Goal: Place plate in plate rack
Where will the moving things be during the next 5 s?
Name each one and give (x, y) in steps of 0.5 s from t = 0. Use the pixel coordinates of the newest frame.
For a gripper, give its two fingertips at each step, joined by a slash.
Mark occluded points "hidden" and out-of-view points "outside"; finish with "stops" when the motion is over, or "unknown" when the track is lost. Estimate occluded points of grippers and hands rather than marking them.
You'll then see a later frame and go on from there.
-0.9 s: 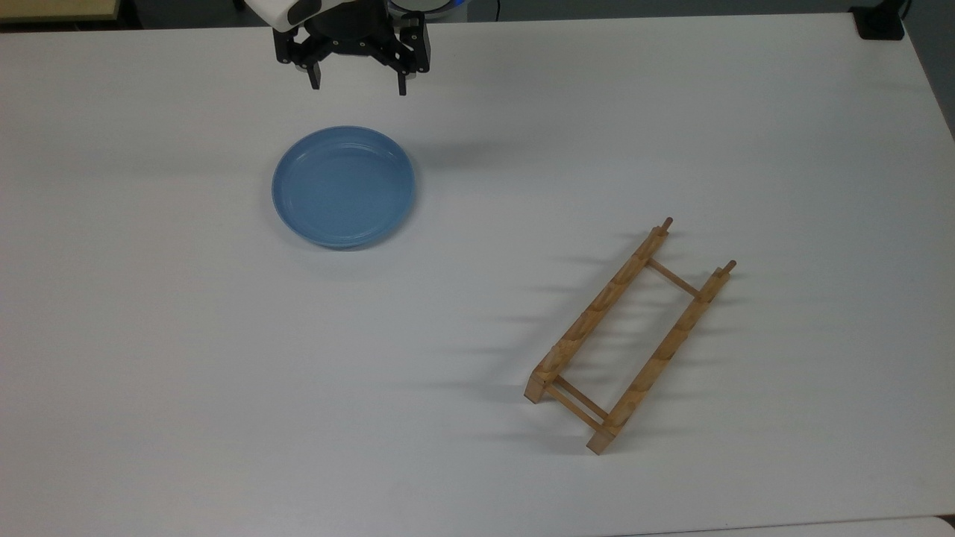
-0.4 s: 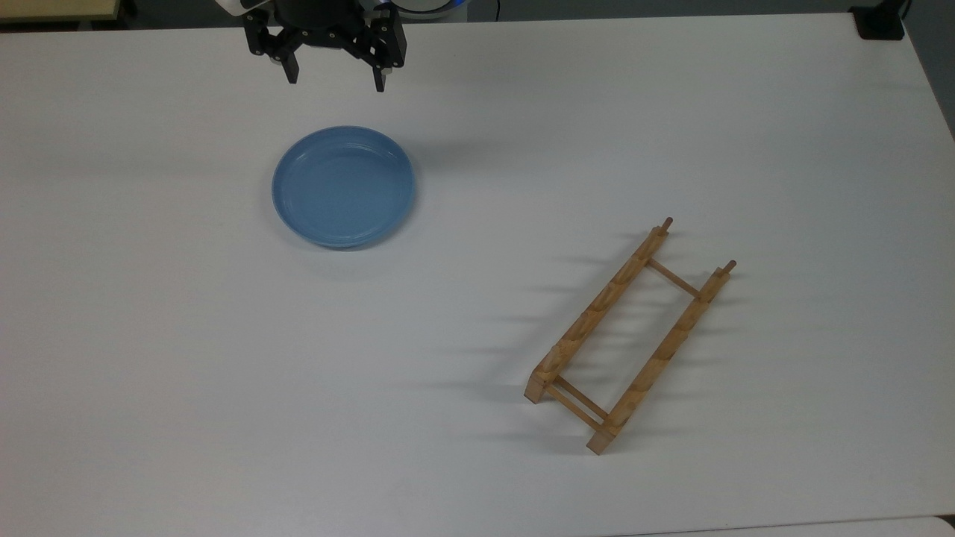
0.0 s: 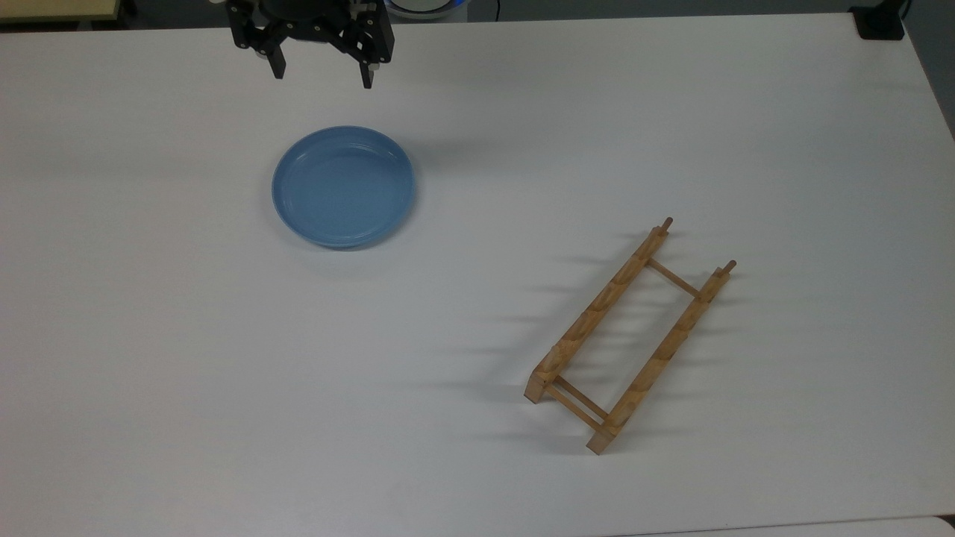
blue plate: (343, 186) (343, 186) (343, 186) (343, 186) (343, 186) (343, 186) (343, 186) (346, 192) (337, 197) (319, 178) (337, 185)
gripper: (285, 73)/(365, 83) (280, 70)/(361, 80) (252, 81)/(333, 86) (224, 138)/(292, 138) (249, 202)/(296, 199) (268, 204)/(288, 202) (273, 206)/(290, 203) (278, 210)/(285, 209) (277, 210)/(282, 209) (233, 176)/(237, 175) (238, 168)/(243, 167)

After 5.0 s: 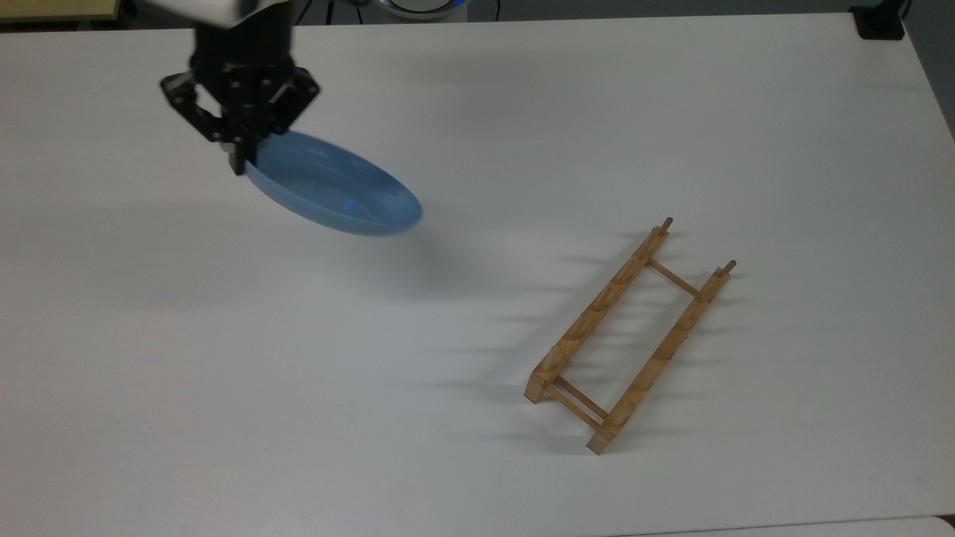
blue plate: (331, 183) (454, 212) (555, 254) (613, 273) (632, 293) (639, 315) (631, 318) stops
gripper: (235, 166)/(241, 166) (382, 179)/(386, 180) (525, 232)/(528, 234) (566, 218)/(569, 220) (599, 246)/(602, 247) (609, 281)/(611, 282) (604, 269)/(631, 285) (632, 235)/(709, 263) (575, 177)/(661, 187) (393, 86)/(474, 88) (320, 63)/(399, 71)

